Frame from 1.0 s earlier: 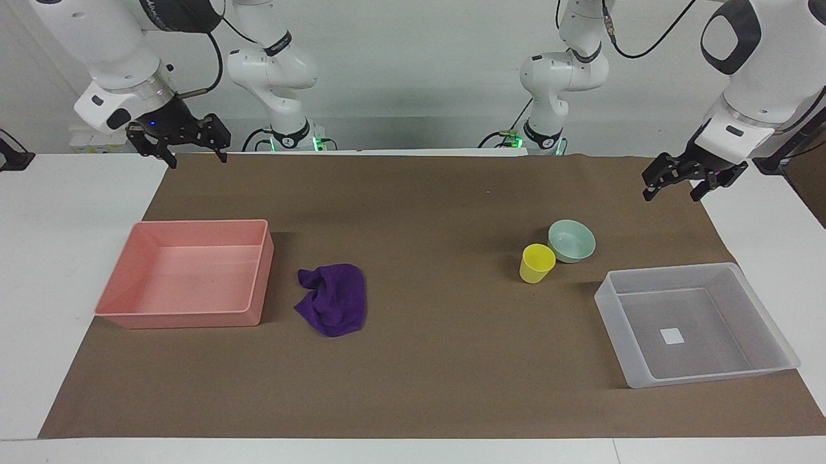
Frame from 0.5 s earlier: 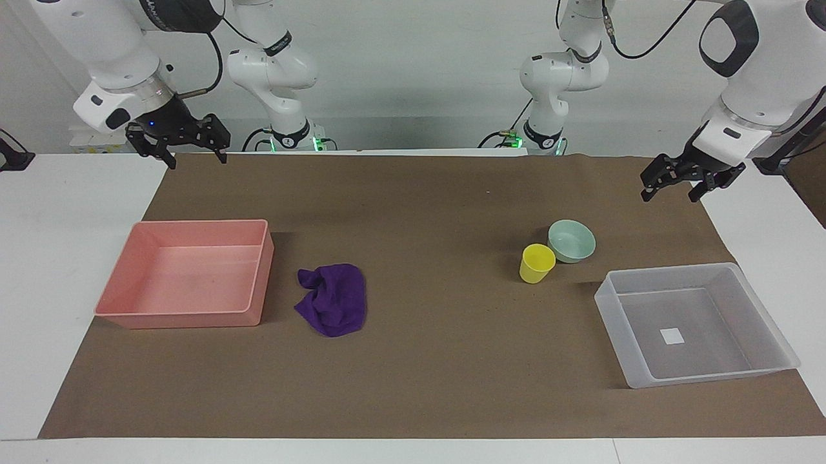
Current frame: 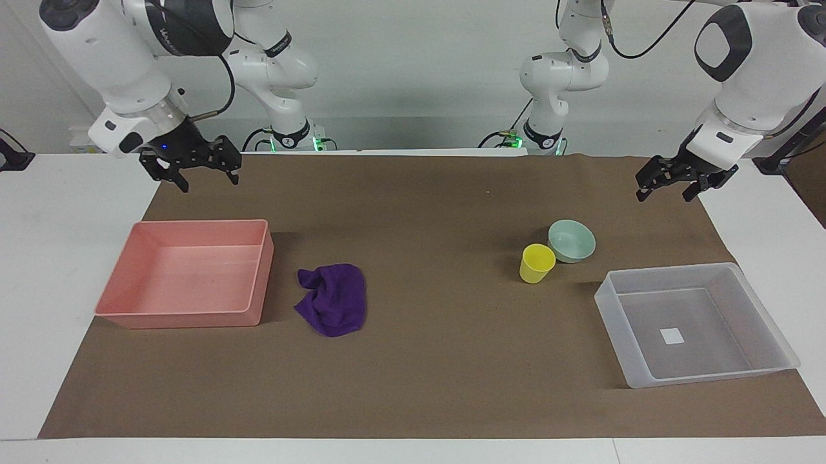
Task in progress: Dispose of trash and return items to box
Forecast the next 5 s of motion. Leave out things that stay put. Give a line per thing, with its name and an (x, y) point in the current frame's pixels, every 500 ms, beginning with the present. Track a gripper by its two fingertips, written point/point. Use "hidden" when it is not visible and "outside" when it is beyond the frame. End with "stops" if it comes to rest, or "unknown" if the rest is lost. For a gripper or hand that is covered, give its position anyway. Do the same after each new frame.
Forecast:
purple cloth: (332, 299) (332, 299) (332, 299) (332, 299) (327, 299) (314, 291) (287, 261) (220, 246) (185, 248) (194, 263) (199, 272)
mint green bowl: (570, 241) (570, 241) (570, 241) (570, 241) (574, 237) (599, 240) (653, 284) (662, 323) (661, 328) stops
robot's left gripper: (644, 197)/(687, 196) (608, 212)/(648, 208) (584, 227)/(616, 220) (571, 239)/(598, 231) (580, 246)/(581, 246) (621, 218)/(622, 218) (674, 286)/(675, 286) (678, 318)/(685, 314) (676, 285)/(708, 273) (557, 253)/(591, 246) (539, 257)/(562, 251)
robot's right gripper: (188, 188)/(234, 181) (254, 242)/(297, 234) (296, 279)/(335, 271) (315, 297)/(350, 291) (328, 292)/(334, 291) (311, 278)/(313, 278) (288, 244)/(290, 244) (209, 229)/(211, 229) (178, 233)/(179, 233) (191, 253)/(193, 253) (177, 255)/(196, 256)

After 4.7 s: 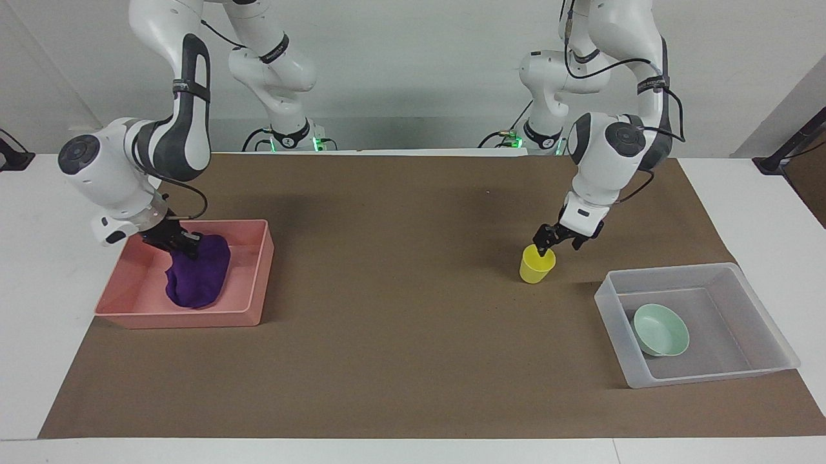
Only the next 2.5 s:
yellow cup: (537, 263) (536, 261) (613, 260) (678, 281) (671, 320) (662, 324)
robot's left gripper: (543, 255)/(575, 248) (544, 258)/(554, 255) (608, 258)/(609, 258) (708, 274)/(708, 273) (679, 313)/(679, 312) (689, 307)/(705, 292)
robot's right gripper: (192, 257)/(195, 257) (166, 251)/(197, 251) (152, 225)/(191, 223) (160, 184)/(204, 181) (169, 161)/(215, 157) (179, 162)/(225, 157)

